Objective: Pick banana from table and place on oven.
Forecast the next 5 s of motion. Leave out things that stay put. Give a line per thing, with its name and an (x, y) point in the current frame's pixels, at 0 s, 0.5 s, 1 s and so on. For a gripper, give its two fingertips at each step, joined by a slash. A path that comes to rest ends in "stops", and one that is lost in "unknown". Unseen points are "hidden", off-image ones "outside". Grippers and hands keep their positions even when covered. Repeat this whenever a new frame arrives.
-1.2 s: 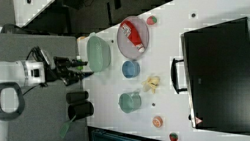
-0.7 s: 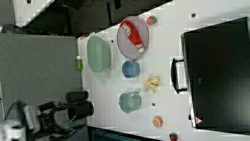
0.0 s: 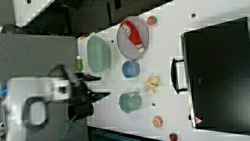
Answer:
peeled plush banana: (151, 83) (151, 83) (151, 83) (151, 81) (148, 79) (138, 74) (111, 66) (122, 68) (174, 79) (193, 78) (211, 77)
black robot gripper: (101, 78)/(110, 93) (118, 76)/(127, 89) (133, 75)/(142, 86) (140, 79)/(147, 87) (141, 79)/(146, 85) (130, 75)/(136, 79) (101, 67)/(108, 73) (109, 68)/(117, 75) (156, 78)/(164, 87) (157, 78)/(169, 90) (157, 78)/(173, 93)

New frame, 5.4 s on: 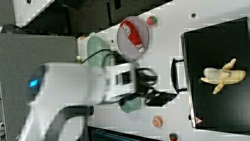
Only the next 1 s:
black robot gripper: (158, 78)/(177, 95) (112, 74)/(125, 90) (77, 71)/(86, 86)

